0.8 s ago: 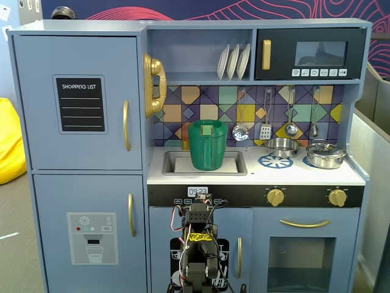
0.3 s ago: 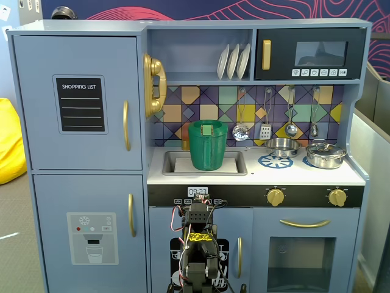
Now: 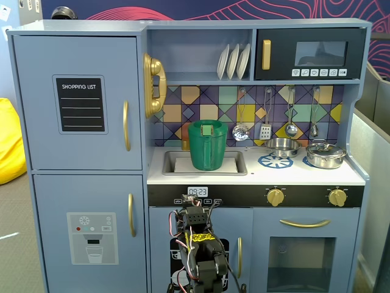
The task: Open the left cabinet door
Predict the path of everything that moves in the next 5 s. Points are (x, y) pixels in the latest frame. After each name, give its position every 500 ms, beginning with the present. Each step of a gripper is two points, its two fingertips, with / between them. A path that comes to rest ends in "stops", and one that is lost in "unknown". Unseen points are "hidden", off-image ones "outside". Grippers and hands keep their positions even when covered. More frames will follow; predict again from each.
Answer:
blue door with shopping list: (81, 104) (81, 104) (81, 104) (81, 104) (80, 105) (77, 107) (74, 109) (67, 111) (59, 114) (53, 116) (48, 117)
gripper: (198, 256)/(197, 256) (174, 199)/(172, 199) (152, 147)/(149, 148) (134, 127)/(127, 130) (112, 125)/(106, 129) (121, 130)/(115, 134) (159, 132)/(154, 133) (135, 136)/(131, 138) (99, 143)/(95, 146) (94, 142)/(90, 146) (192, 177)/(189, 178)

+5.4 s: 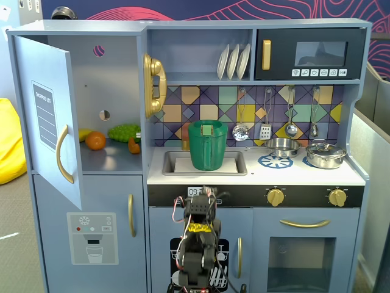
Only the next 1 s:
gripper: (212, 249)/(209, 249) (213, 258)/(210, 258) (210, 260)/(209, 260)

